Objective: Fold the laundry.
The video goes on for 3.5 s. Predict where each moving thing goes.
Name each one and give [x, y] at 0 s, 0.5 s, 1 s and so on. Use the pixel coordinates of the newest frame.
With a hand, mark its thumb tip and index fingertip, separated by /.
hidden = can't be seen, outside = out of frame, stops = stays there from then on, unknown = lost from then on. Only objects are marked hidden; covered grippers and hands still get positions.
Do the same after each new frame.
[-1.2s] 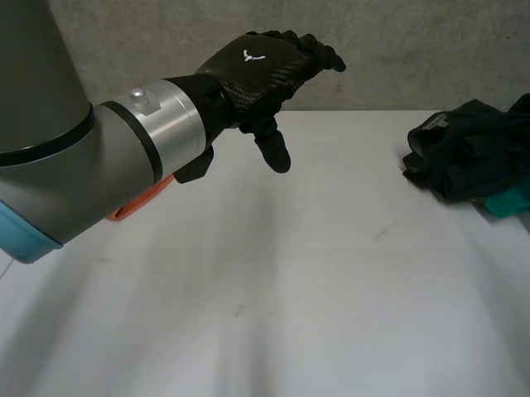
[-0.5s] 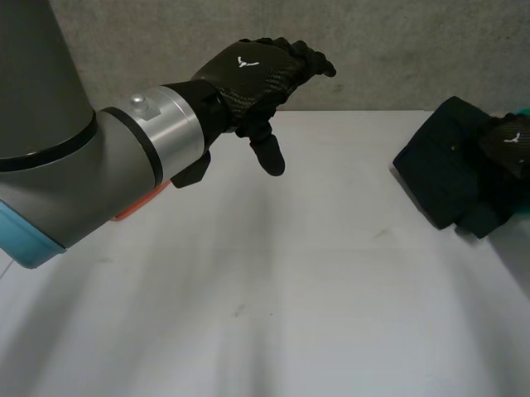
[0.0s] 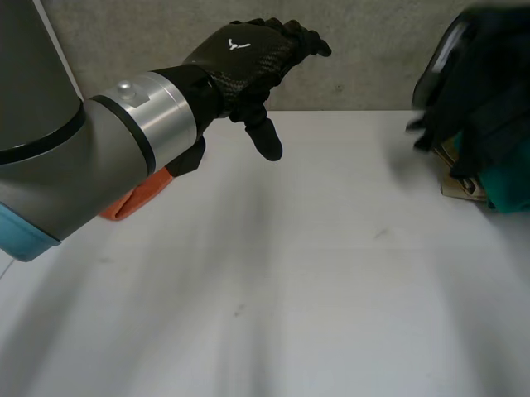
dark folded shorts: [479, 93] [487, 146] [411, 146] [376, 167] [356, 197] [339, 221] [360, 182] [460, 35]
left gloved robot hand: [275, 157]/[328, 53] [281, 158]/[333, 53] [248, 135]/[280, 32] [250, 151]/[273, 53] [263, 178]/[281, 86] [271, 200]/[285, 113] [260, 197]/[271, 113] [264, 185]/[276, 96]
right gloved robot hand: outside outside [435, 87]/[416, 65] [417, 124]/[406, 94] [395, 169]/[393, 131] [375, 211]/[376, 170] [363, 232]/[348, 210] outside

